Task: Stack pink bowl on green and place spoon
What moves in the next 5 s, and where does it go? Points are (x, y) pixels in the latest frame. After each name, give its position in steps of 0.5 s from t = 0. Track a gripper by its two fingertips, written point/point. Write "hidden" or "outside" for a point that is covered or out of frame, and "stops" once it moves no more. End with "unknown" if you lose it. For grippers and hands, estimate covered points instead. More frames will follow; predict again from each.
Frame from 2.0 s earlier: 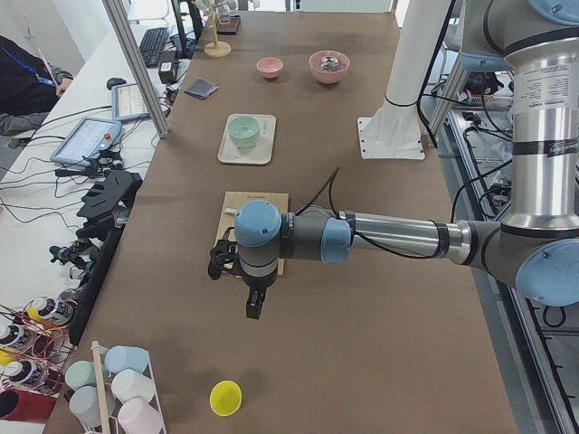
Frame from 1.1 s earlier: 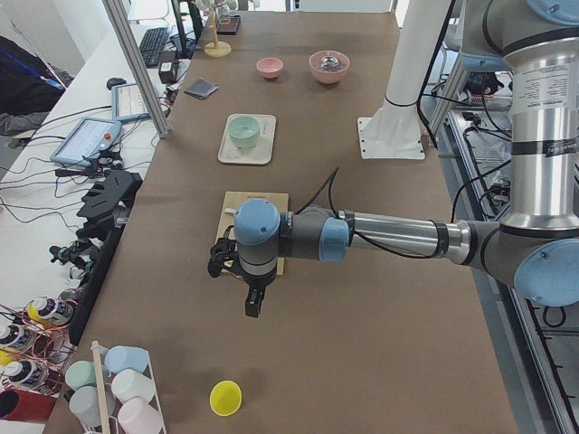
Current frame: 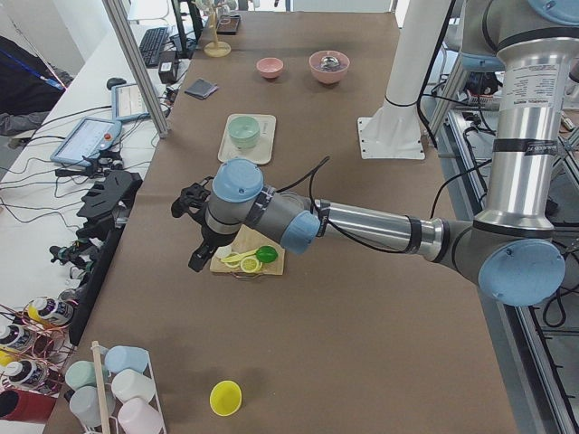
small pink bowl: (270, 67) (270, 67) (270, 67) (270, 67) (271, 66) (272, 66) (269, 67) (256, 81) (247, 98) (240, 113) (242, 120)
robot's right gripper: (276, 8)/(270, 0) (276, 30)/(272, 22) (274, 47)/(271, 40) (271, 59)/(270, 52) (272, 62)/(272, 57) (272, 60)/(272, 60) (267, 60)/(267, 59) (253, 71)/(253, 71) (249, 87)/(249, 87) (246, 105)/(246, 104) (248, 113)/(248, 112)

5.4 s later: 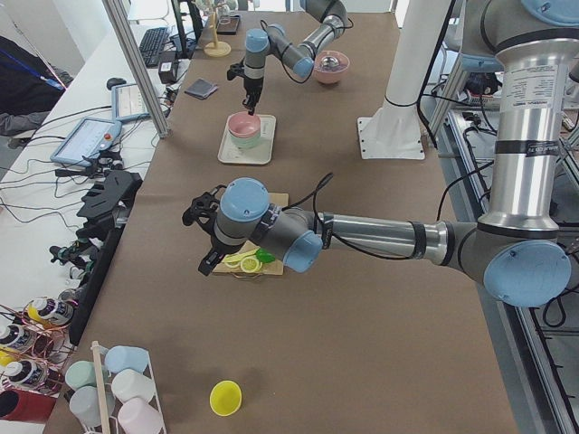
robot's left gripper: (209, 268)/(231, 243) (209, 268)/(230, 243) (209, 268)/(230, 243) (209, 268)/(231, 243) (209, 268)/(231, 243) (213, 261)/(229, 234) (217, 236)/(226, 211) (220, 218)/(228, 197) (226, 216)/(235, 197) (231, 215)/(238, 201) (234, 213)/(237, 207)
robot's right gripper: (250, 115)/(250, 114) (250, 115)/(250, 114) (249, 115)/(249, 114) (249, 115)/(250, 115) (247, 118)/(250, 113) (240, 110)/(247, 99) (239, 82)/(242, 72) (243, 54)/(244, 45) (258, 35)/(258, 27) (274, 23)/(272, 14) (276, 20)/(274, 11)

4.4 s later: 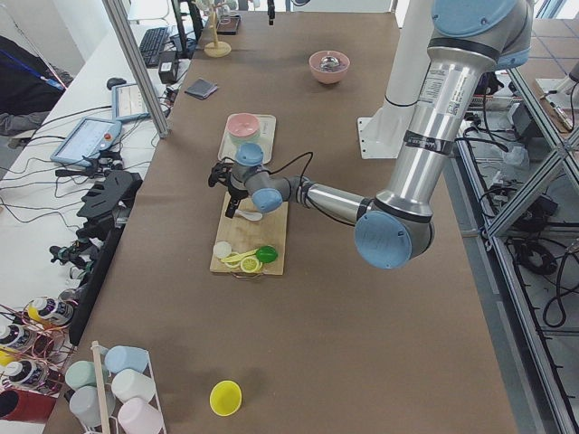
white spoon: (246, 214) (246, 214) (246, 214) (246, 213) (246, 209) (247, 186) (247, 157) (248, 128) (245, 119) (240, 120) (236, 121)
robot's left gripper: (230, 216)/(238, 199) (233, 214)/(237, 206) (234, 214)/(237, 208) (234, 216)/(237, 210) (235, 210)/(236, 207) (231, 189)/(232, 185) (230, 145)/(230, 142) (240, 123)/(240, 120) (234, 116)/(234, 113) (227, 119)/(227, 116) (228, 123)/(228, 120)
robot's right gripper: (271, 26)/(270, 17) (276, 20)/(274, 11) (276, 20)/(274, 11) (276, 20)/(274, 11) (276, 21)/(274, 11) (283, 22)/(281, 13) (290, 23)/(290, 13) stops

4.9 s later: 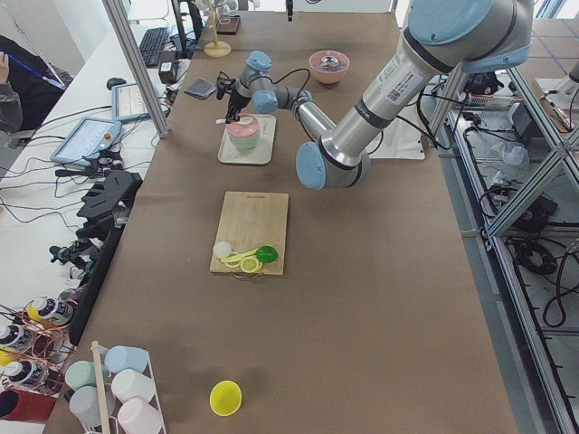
robot's left gripper: (227, 123)/(227, 120) (230, 125)/(230, 120) (230, 127)/(231, 111) (217, 147)/(224, 132) (202, 198)/(215, 178) (217, 270)/(227, 244) (234, 305)/(241, 275) (249, 321)/(258, 290) (258, 319)/(268, 288) stops

